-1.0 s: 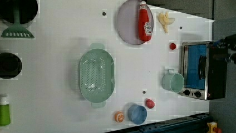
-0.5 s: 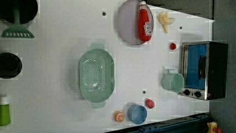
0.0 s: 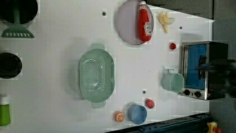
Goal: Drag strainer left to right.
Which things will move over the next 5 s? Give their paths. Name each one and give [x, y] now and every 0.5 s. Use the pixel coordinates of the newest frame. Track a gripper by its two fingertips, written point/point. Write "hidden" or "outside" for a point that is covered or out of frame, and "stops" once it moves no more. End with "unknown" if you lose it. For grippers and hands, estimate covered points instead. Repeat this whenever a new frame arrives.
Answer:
green oval strainer: [96, 76] [96, 76] [96, 76] [97, 76] [101, 75] [101, 74] [104, 72] [114, 71] [125, 71] [138, 70] [149, 72]
black robot gripper: [195, 69]/[210, 88] [122, 82]/[135, 100] [102, 76]/[109, 97] [93, 65]/[97, 83] [101, 68]/[104, 86] [102, 63]/[102, 81] [107, 63]/[108, 79] [118, 63]/[118, 79] [129, 63]/[130, 79] [141, 63]/[142, 79] [150, 65]/[151, 81]

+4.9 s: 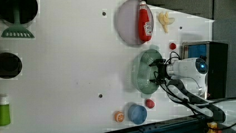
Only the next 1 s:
black robot gripper: [149, 65]/[149, 80] [154, 65]/[156, 81] [160, 65]/[163, 81]

